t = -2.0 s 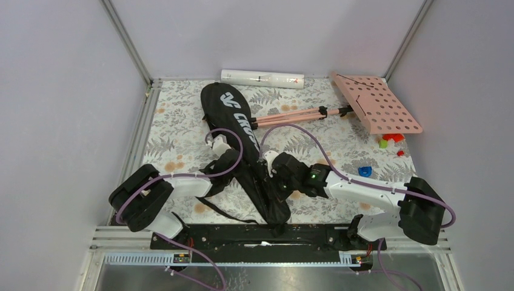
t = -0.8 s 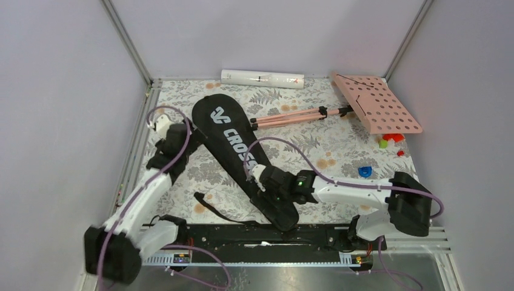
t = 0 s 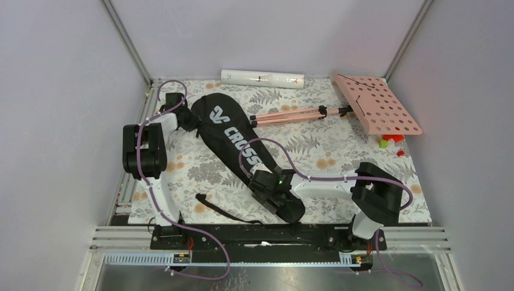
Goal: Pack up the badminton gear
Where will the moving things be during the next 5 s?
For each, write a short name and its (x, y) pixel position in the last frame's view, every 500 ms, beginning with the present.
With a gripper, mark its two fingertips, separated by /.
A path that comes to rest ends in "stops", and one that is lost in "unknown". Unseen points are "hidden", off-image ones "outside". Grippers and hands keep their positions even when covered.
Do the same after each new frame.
black racket bag: (242, 150) (243, 156) (245, 168) (243, 171) (249, 170) (271, 170) (285, 177) (290, 178) (293, 169) (296, 159) (296, 158)
small blue toy: hidden (365, 171) (365, 171) (365, 171) hidden hidden hidden hidden hidden (352, 134) (351, 130)
robot's left gripper: (199, 125)/(201, 122) (195, 131)/(195, 130) (187, 149)/(188, 148) (185, 155)/(185, 154) (180, 157)/(196, 139) (225, 91)/(239, 114) (233, 139)/(234, 165) (243, 160)/(241, 182) (243, 164)/(243, 166) (239, 159)/(240, 161) (241, 160)/(241, 162)
robot's right gripper: (275, 204)/(289, 187) (257, 191)/(268, 170) (225, 192)/(225, 169) (223, 179)/(223, 174) (234, 169)/(234, 169) (273, 162)/(273, 162) (290, 168)/(290, 168) (294, 171)/(294, 171) (292, 172)/(293, 163) (272, 173)/(278, 153) (262, 167)/(264, 155)

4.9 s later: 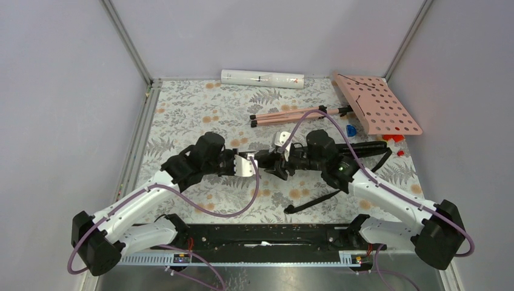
black racket bag: (296, 158) (296, 158) (296, 158) (296, 158) (296, 158) (296, 158) (291, 157) (274, 156) (261, 152) (259, 146) (262, 150)
robot's left gripper: (240, 160)/(241, 162) (241, 160)/(242, 163) (242, 160)/(242, 163) (241, 161)/(241, 164) (242, 162)/(242, 164) (242, 161)/(241, 164) (238, 158)/(238, 160) (221, 160)/(221, 162) (216, 160)/(216, 163) stops
robot's right gripper: (264, 170)/(268, 156) (258, 163)/(259, 157) (262, 163)/(262, 155) (261, 167)/(261, 159) (258, 167)/(258, 163) (259, 164)/(259, 164) (288, 160)/(288, 160) (342, 149)/(342, 149) (368, 149)/(368, 149) (358, 138)/(358, 138) (326, 151)/(339, 131)

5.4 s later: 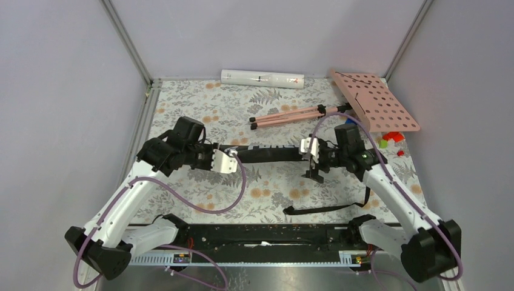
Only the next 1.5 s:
black racket bag: (267, 154) (264, 156) (253, 171) (247, 181)
robot's left gripper: (215, 157)/(215, 159) (221, 134)/(220, 163) (212, 116)/(233, 134) (191, 137)/(212, 129)
robot's right gripper: (302, 175)/(304, 152) (295, 156)/(295, 156) (270, 184)/(270, 176) (279, 146)/(299, 134)

